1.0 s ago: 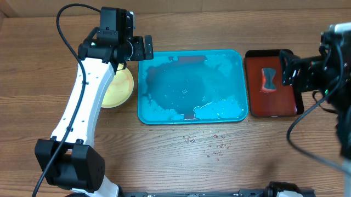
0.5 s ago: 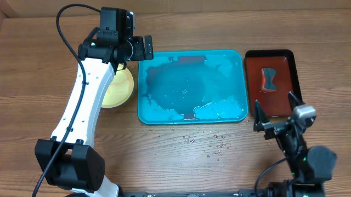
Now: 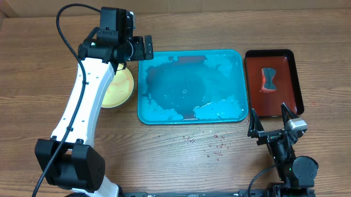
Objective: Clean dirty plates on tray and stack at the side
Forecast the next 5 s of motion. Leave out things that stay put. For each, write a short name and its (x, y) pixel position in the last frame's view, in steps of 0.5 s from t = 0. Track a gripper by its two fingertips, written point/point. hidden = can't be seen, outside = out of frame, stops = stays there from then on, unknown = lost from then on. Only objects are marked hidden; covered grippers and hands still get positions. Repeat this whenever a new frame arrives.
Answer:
robot's left gripper: (122, 50)/(149, 47) (122, 50)/(149, 47) (122, 50)/(149, 47) (116, 51)/(145, 49) (85, 76)/(118, 73) (91, 110)/(123, 110) (96, 115)/(126, 117) stops

